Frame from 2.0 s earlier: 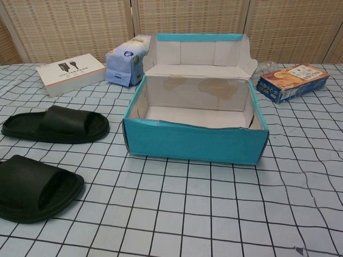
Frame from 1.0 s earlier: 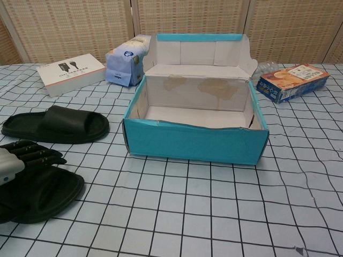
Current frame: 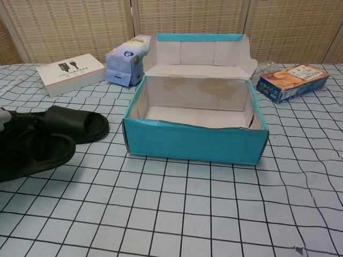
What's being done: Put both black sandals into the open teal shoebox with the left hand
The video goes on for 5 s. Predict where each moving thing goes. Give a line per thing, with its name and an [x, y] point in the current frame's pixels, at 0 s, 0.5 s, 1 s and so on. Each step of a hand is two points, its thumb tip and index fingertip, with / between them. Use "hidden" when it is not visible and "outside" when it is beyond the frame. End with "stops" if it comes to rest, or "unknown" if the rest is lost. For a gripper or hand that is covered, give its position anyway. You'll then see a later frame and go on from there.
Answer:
black sandal: [12, 152] [86, 79] [158, 75] [206, 77] [215, 76] [215, 87] [205, 96] [183, 103] [173, 107] [177, 107] [180, 107]
teal shoebox: [196, 104] [196, 104] [196, 104] [208, 102] [211, 101] [210, 102] [201, 100] [180, 99] [170, 99] [176, 100] [181, 100]
lavender tissue pack: [130, 60] [130, 60] [130, 60] [130, 60] [130, 60] [130, 60] [129, 60] [124, 59] [119, 59] stops
white charger box: [71, 74] [71, 74] [71, 74] [71, 74] [71, 74] [71, 74] [71, 74] [70, 74] [66, 74] stops
left robot hand: [23, 163]/[47, 136] [102, 82]/[124, 58] [180, 79]/[195, 58] [225, 82]/[240, 60] [233, 81]/[249, 60] [233, 93]/[247, 72] [223, 100]/[237, 81] [202, 108]/[215, 93] [194, 112]/[210, 88] [195, 111]/[211, 79] [196, 101]/[210, 66]

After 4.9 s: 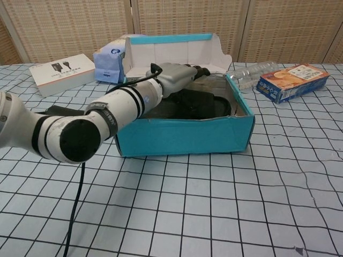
black sandal: [56, 126] [56, 126] [56, 126] [56, 126] [53, 125] [44, 89] [59, 45] [150, 60] [173, 70] [184, 85] [176, 100]
left robot hand: [195, 109]/[210, 74] [176, 83]/[190, 49] [69, 104]/[80, 74] [58, 126]/[77, 95] [54, 132]/[71, 107] [41, 98]/[57, 73] [51, 55]/[69, 24] [143, 73]/[156, 41] [167, 85]/[180, 52] [182, 100]/[194, 67] [179, 115]/[190, 84]

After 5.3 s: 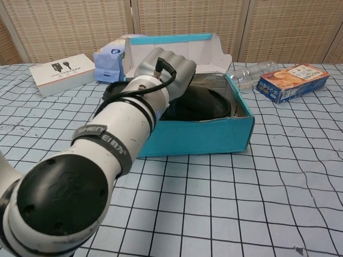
black sandal: [180, 107] [180, 107] [180, 108] [184, 110] [186, 113] [186, 113] [186, 113] [186, 113] [186, 119] [186, 122] [185, 122]
black sandal: [169, 103] [171, 108] [177, 115] [182, 105] [185, 109] [191, 118] [190, 119] [190, 119] [191, 133] [191, 138] [191, 138]
teal shoebox: [181, 100] [181, 101] [183, 102] [187, 103] [191, 106] [192, 106] [192, 107] [192, 107] [192, 114] [191, 117] [191, 117]
left robot hand: [175, 118]/[185, 90] [177, 127]/[188, 101] [183, 136]/[196, 111] [194, 125]/[221, 76] [194, 127]/[225, 78] [199, 123]/[232, 73] [193, 94]/[218, 55] [180, 100]/[197, 83] [180, 115]/[195, 102] [183, 119]/[199, 103] outside

